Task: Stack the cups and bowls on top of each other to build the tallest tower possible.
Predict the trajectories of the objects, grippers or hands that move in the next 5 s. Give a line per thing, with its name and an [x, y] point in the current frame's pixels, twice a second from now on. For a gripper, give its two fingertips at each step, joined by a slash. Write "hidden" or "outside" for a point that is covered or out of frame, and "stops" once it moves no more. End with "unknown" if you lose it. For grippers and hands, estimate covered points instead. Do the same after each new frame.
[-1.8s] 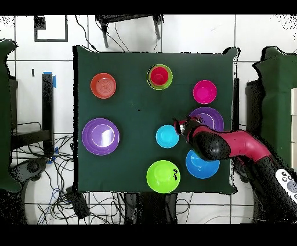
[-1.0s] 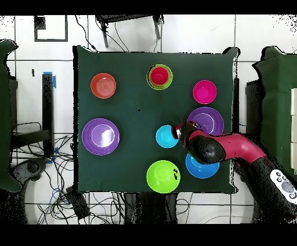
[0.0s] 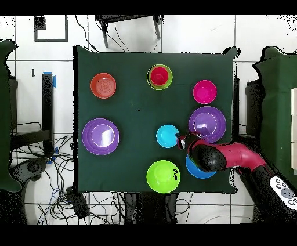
gripper: [178, 134]/[186, 131] [178, 136]/[185, 133] [170, 139]/[177, 136] [166, 141]/[173, 137] [167, 139]/[175, 136] [167, 140]/[175, 137] [165, 142]/[173, 138] [165, 141]/[173, 138] [166, 140]/[173, 137] [167, 138]/[174, 135] [167, 134]/[175, 131]

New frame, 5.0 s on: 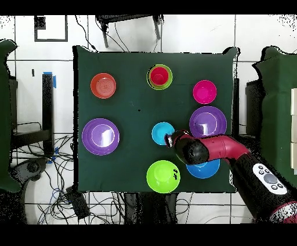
small light blue bowl: [163, 134] [163, 134] [166, 131] [167, 129] [167, 126] [164, 122] [156, 121] [139, 122] [122, 120] [118, 101] [120, 80]
gripper: [168, 134]/[175, 131] [170, 131]/[178, 128] [176, 126]/[176, 126] [177, 125]/[177, 125] [178, 122]/[178, 122] [174, 118]/[174, 118] [167, 118]/[167, 118] [146, 118]/[146, 118] [135, 113]/[135, 113] [132, 90]/[132, 90] [138, 70]/[138, 70]

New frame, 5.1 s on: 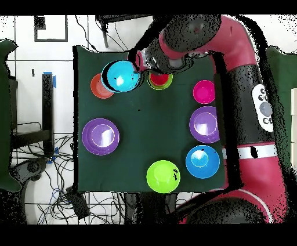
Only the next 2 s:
small light blue bowl: [121, 76] [123, 61] [132, 52] [147, 45] [154, 43]
gripper: [138, 70]/[138, 70] [141, 57]/[141, 57] [152, 45]/[152, 45] [164, 40]/[164, 40] [167, 32]/[167, 32]

